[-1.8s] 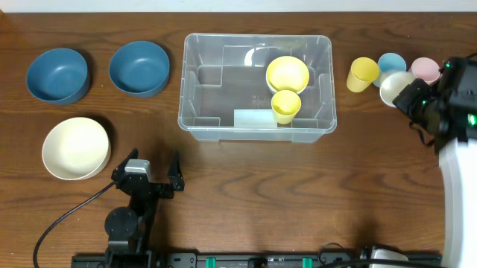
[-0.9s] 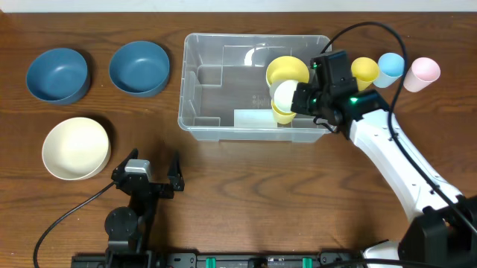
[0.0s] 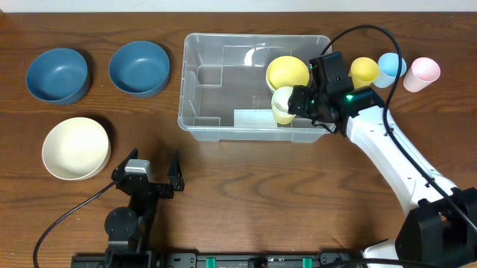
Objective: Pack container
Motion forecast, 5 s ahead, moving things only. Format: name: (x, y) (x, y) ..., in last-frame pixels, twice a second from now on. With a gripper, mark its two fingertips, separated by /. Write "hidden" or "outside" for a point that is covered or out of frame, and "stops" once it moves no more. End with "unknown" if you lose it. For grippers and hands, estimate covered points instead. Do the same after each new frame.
yellow cup: (362, 74) (362, 74) (362, 74) (361, 77) (346, 80) (322, 83) (298, 86) (287, 98) stops
robot's right gripper: (289, 100)/(307, 105) (355, 60)/(371, 70) (370, 73)/(383, 84) (368, 81)/(376, 89) (368, 91)/(368, 91) (375, 67)/(375, 67) (309, 88)/(309, 88) (291, 94)/(307, 97) (326, 59)/(343, 66) (388, 54)/(403, 65) (389, 69)/(401, 80)

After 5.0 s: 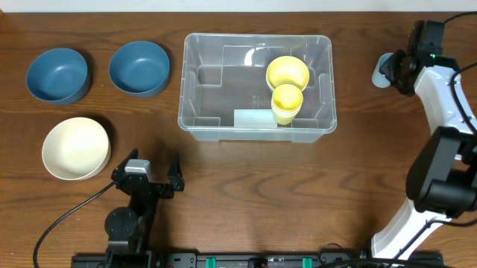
light blue cup: (389, 70) (381, 72) (388, 61) (349, 75) (309, 89) (286, 97) stops
pink cup: hidden hidden hidden hidden hidden (422, 74) (422, 74) (422, 74) (420, 74) (418, 83) (424, 53)
robot's right gripper: (389, 69)/(401, 80) (388, 81)/(389, 82) (399, 68)/(399, 68) (341, 69)/(342, 70) (307, 92)/(307, 92) (289, 90)/(318, 96) (371, 50)/(397, 66) (426, 73)/(446, 95) (428, 71)/(446, 91) (425, 94)/(425, 95) (433, 63)/(433, 63)

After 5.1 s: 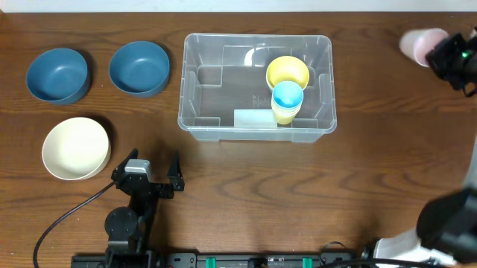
pink cup: (425, 47) (306, 65) (291, 83) (287, 94) stops
robot's left gripper: (138, 149)/(177, 152) (138, 149)/(177, 152) (138, 149)/(177, 152) (138, 149)/(177, 152) (138, 149)/(177, 152) (138, 149)/(177, 152) (143, 148)/(181, 154) (145, 154)/(182, 155) (130, 121)/(174, 122) (126, 100)/(160, 82) (130, 106)/(148, 77)
robot's right gripper: (425, 53)/(425, 53) (314, 69)/(314, 69) (303, 88)/(303, 88) (291, 91)/(313, 97) (308, 73)/(338, 82) (383, 63)/(417, 87) (385, 66)/(419, 90) (403, 70)/(435, 96) stops

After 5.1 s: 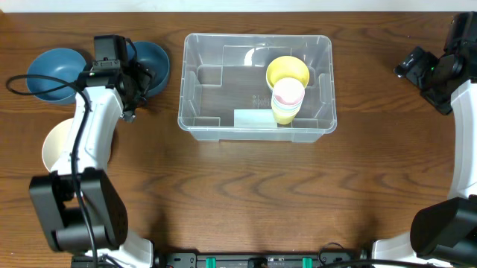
dark blue bowl: (139, 69) (139, 69) (149, 70) (135, 49) (174, 51) (217, 68) (232, 81) (238, 83) (241, 90) stops
robot's left gripper: (130, 106)/(146, 77) (139, 106)/(146, 88) (146, 101)/(147, 100) (112, 68)/(112, 67) (160, 68)/(161, 67) (194, 93)/(194, 92) (205, 94)/(205, 94) (209, 94)/(210, 94) (212, 97)/(212, 97) (213, 93)/(213, 93) (208, 92)/(218, 90)

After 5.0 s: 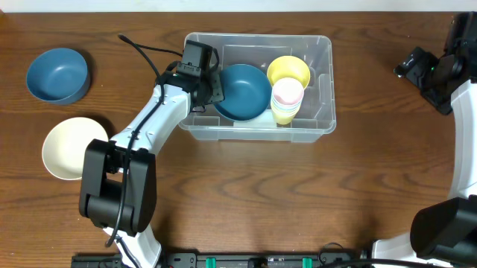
cream bowl: (76, 149) (76, 149) (76, 149) (76, 149) (76, 149) (80, 152) (89, 152) (103, 120) (175, 73) (226, 69) (234, 77)
robot's left gripper: (208, 92)/(218, 90) (207, 87)/(221, 85) (185, 80)/(202, 77) (88, 133)/(110, 117) (91, 138)/(109, 123) (105, 142)/(112, 137) (116, 138)/(117, 137) (122, 100)/(123, 100) (218, 74)/(219, 75) (256, 101)/(257, 102) (245, 109)/(246, 110)

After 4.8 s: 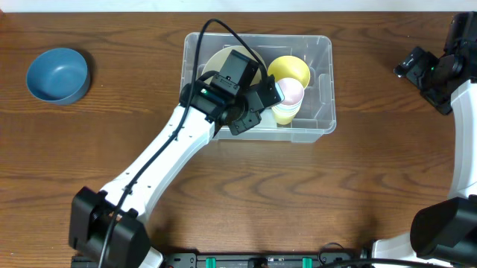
cream bowl: (234, 77) (233, 77) (240, 92) stops
dark blue bowl: (58, 76) (58, 76) (58, 76) (58, 76) (58, 76) (58, 76) (58, 78) (56, 79) (67, 60) (135, 64) (204, 69)
robot's left gripper: (250, 109)/(250, 110) (244, 109)/(244, 110) (242, 95)/(247, 118) (217, 45)/(239, 76) (73, 53)/(116, 41) (63, 57)/(101, 47) (70, 76)/(101, 67) (88, 74)/(88, 74) (93, 35)/(94, 35) (214, 44)/(215, 45) (259, 81)/(260, 82)

